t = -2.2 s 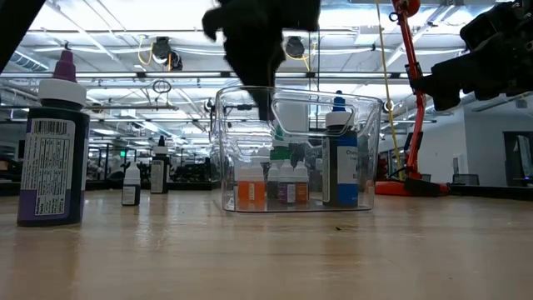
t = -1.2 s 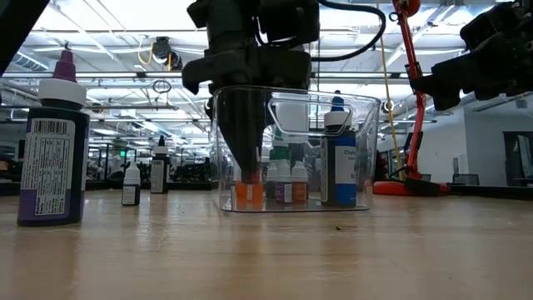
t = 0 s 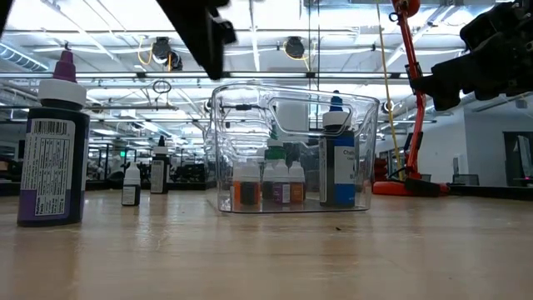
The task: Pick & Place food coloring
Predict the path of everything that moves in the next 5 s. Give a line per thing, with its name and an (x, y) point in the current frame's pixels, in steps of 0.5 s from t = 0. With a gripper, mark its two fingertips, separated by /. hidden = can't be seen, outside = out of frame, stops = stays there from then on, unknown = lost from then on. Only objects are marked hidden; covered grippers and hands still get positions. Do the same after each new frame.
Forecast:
small black bottle with white cap: (132, 184) (132, 184) (132, 184) (132, 184) (132, 184) (132, 184) (132, 184) (140, 168) (161, 128) (232, 84) (247, 134)
robot's left gripper: (218, 83)/(208, 70) (168, 129)/(153, 123) (156, 169)/(143, 168) (151, 185)/(138, 186) (148, 186)/(134, 188) (144, 187)/(135, 188) (146, 186)/(137, 187) (145, 187)/(138, 187) (171, 128)/(168, 127) (236, 90)/(235, 90) (248, 167)/(247, 167)

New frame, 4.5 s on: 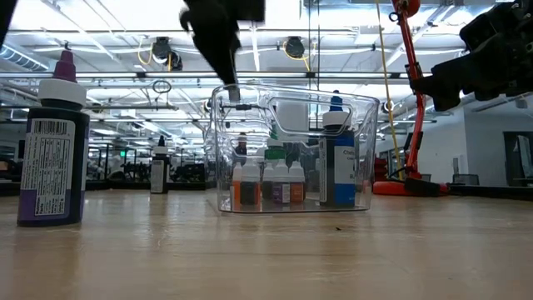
small black bottle with white cap: (232, 84) (247, 134) (259, 174) stops
robot's left gripper: (236, 90)/(235, 90) (248, 167)/(247, 167) (263, 171)/(262, 171) (266, 177)/(264, 177) (242, 121)/(234, 112) (145, 62)/(127, 50) (13, 162)/outside (6, 168)/outside outside outside outside

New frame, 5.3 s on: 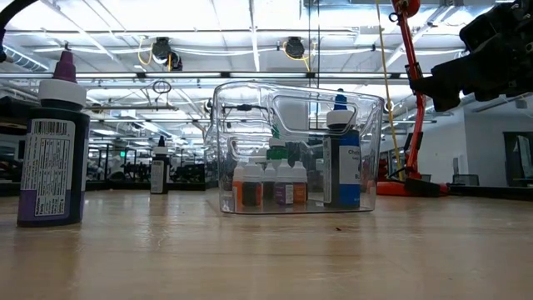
small orange bottle with white cap: hidden hidden hidden hidden (253, 35) (275, 50) (281, 74) (272, 92) (277, 79) (281, 71) (275, 75)
robot's left gripper: outside outside (97, 1)/outside (205, 24)/(202, 24) (258, 52)/(258, 52) (291, 68)/(291, 68) (287, 82)/(287, 82) (272, 93)/(272, 93) (278, 79)/(278, 79) (277, 80)/(277, 80) (273, 86)/(273, 86)
robot's right gripper: (428, 81)/(413, 92) (428, 81)/(413, 92) (428, 81)/(413, 92) (429, 85)/(412, 89) (432, 11)/(415, 26) (376, 43)/(374, 54) (285, 68)/(291, 72) (278, 72)/(284, 79) (278, 71)/(284, 78) (276, 65)/(281, 73) (264, 70)/(270, 76)

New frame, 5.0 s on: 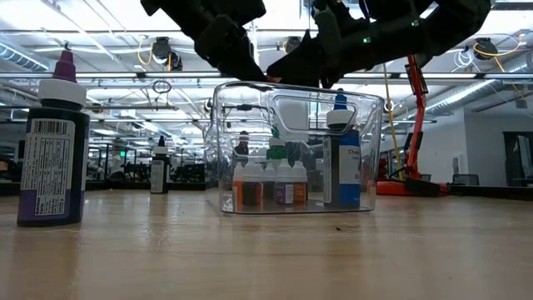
small orange bottle with white cap: (275, 75) (273, 77) (280, 73) (287, 69) (277, 88) (266, 108) (275, 133) (284, 154) (287, 164) hidden hidden
robot's left gripper: (273, 86)/(273, 86) (271, 89)/(270, 89) (271, 89)/(270, 89) (269, 60)/(269, 52) (248, 48)/(244, 37) (228, 49)/(226, 39) (226, 55)/(223, 45) stops
robot's right gripper: (264, 70)/(270, 76) (266, 74)/(269, 78) (267, 77)/(269, 78) (285, 61)/(285, 62) (293, 46)/(293, 47) (254, 104)/(253, 107) (269, 130)/(269, 132) (277, 153)/(277, 154) (280, 157)/(280, 159) (278, 155)/(279, 160) (275, 100)/(276, 107)

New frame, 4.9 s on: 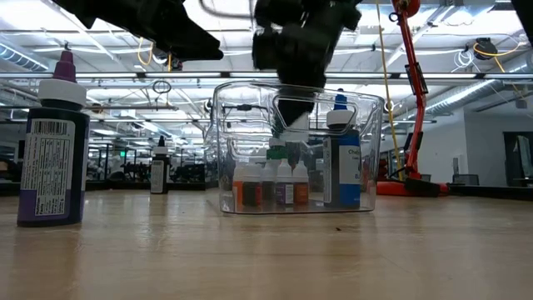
large dark bottle with black nozzle: (160, 167) (160, 167) (160, 167) (160, 167) (160, 167) (160, 167) (160, 167) (160, 167) (165, 162) (187, 133) (210, 105)
robot's left gripper: (227, 55)/(223, 45) (220, 69)/(217, 58) (220, 70)/(217, 58) (220, 70)/(217, 58) (214, 81)/(213, 70) (190, 104)/(196, 98) (155, 109)/(169, 104) (159, 148)/(172, 146) (161, 166)/(173, 167) (163, 167)/(169, 168) (200, 68)/(203, 64)
robot's right gripper: (274, 125)/(275, 131) (315, 15)/(312, 25) (385, 34)/(382, 41) (411, 49)/(407, 56) (410, 80)/(406, 85) (411, 101)/(408, 106) (409, 100)/(406, 103) stops

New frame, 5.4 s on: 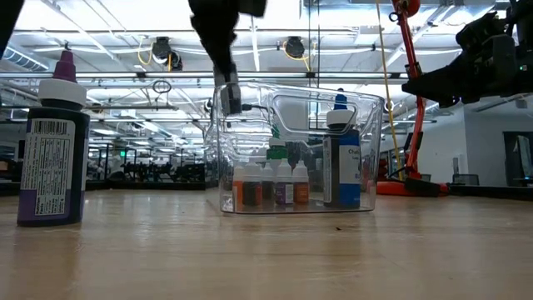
large dark bottle with black nozzle: (227, 83) (232, 116) (236, 149) (233, 150) (226, 162) (224, 163) stops
robot's left gripper: (230, 78)/(230, 75) (240, 129)/(240, 127) (237, 149)/(237, 148) (225, 140)/(225, 140) (218, 155)/(218, 155) (218, 159)/(218, 158) (204, 112)/(199, 101) (131, 53)/(83, 13) (91, 67)/(10, 40) (96, 121)/(36, 111) (92, 147)/(39, 145)

